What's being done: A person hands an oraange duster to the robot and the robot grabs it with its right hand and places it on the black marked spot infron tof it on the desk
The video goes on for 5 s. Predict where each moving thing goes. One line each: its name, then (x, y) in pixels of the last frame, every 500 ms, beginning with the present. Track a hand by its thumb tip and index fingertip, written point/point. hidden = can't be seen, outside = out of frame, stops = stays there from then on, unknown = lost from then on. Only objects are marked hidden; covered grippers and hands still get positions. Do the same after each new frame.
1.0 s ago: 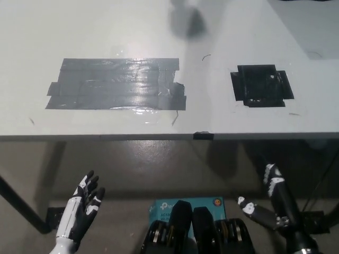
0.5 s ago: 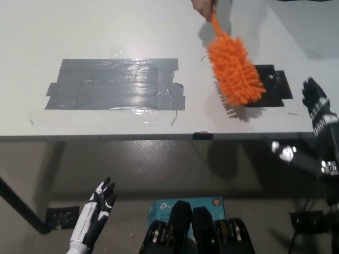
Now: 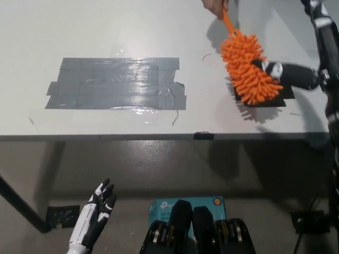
orange duster: (248, 63) (251, 58) (255, 52) (252, 60) (260, 68) (263, 57) (285, 23) (297, 14) (286, 62) (284, 82) (286, 83)
left robot hand: (115, 196)/(108, 179) (112, 203)/(105, 186) (112, 200)/(104, 182) (114, 200)/(104, 179) (115, 199)/(103, 177) (114, 201)/(101, 179) (113, 202)/(101, 180) (108, 201)/(96, 179) (107, 201)/(95, 178) (108, 198)/(96, 176) (108, 197)/(96, 175)
right robot hand: (253, 62)/(304, 0) (237, 60)/(259, 0) (227, 56)/(248, 1) (231, 72)/(249, 37) (250, 79)/(261, 57) (254, 68)/(263, 47) (270, 31)/(270, 15) (278, 17)/(281, 2) (273, 70)/(283, 53) (268, 72)/(281, 43) (249, 47)/(272, 3)
human hand: (226, 10)/(220, 19) (231, 4)/(226, 16) (236, 2)/(230, 11) (235, 5)/(229, 18) (239, 18)/(235, 29) outside outside outside outside outside outside

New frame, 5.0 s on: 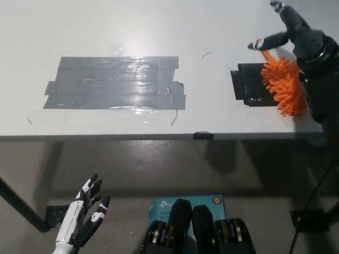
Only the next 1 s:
left robot hand: (108, 197)/(96, 175) (103, 196)/(97, 176) (101, 186)/(99, 176)
right robot hand: (249, 47)/(272, 3) (242, 40)/(275, 0) (254, 122)/(277, 73)

